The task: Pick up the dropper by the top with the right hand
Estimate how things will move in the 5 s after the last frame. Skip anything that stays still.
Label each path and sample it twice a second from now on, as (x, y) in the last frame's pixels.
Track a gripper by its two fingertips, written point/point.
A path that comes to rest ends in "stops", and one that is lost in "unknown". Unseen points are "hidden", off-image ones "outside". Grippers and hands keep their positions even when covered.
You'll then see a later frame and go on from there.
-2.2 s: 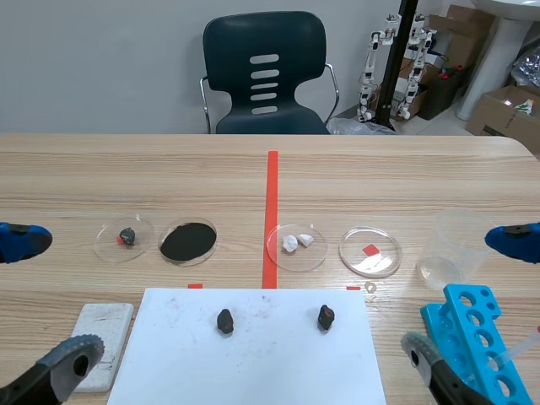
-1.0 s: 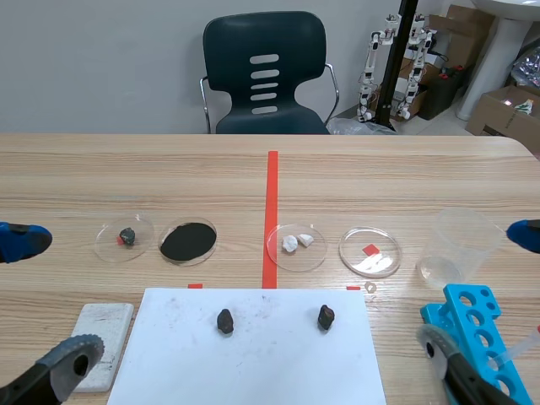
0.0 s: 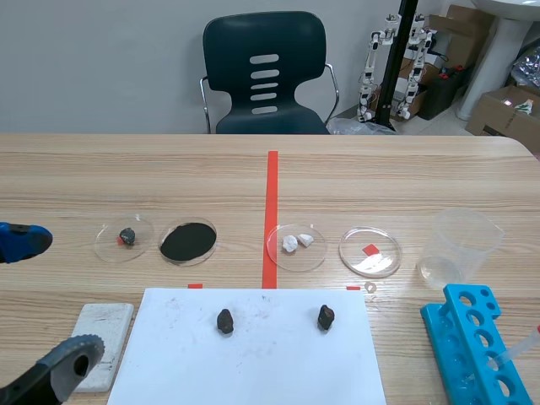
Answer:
robot's right gripper: outside outside (516, 371)/outside (512, 345)/outside (521, 329)/outside (513, 327)/outside (525, 323)/outside outside outside outside outside

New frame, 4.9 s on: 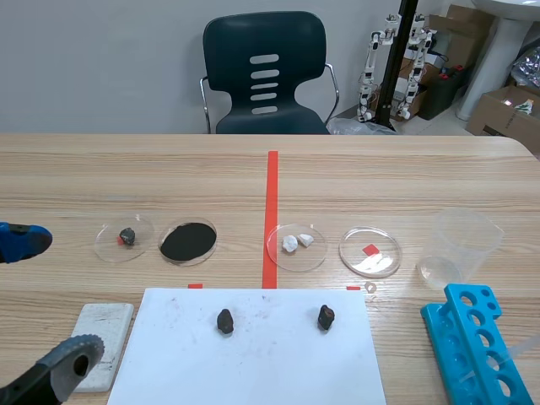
translucent plastic dropper: (514, 351) (517, 331) (520, 311) (522, 301) (518, 330) (515, 360) stops

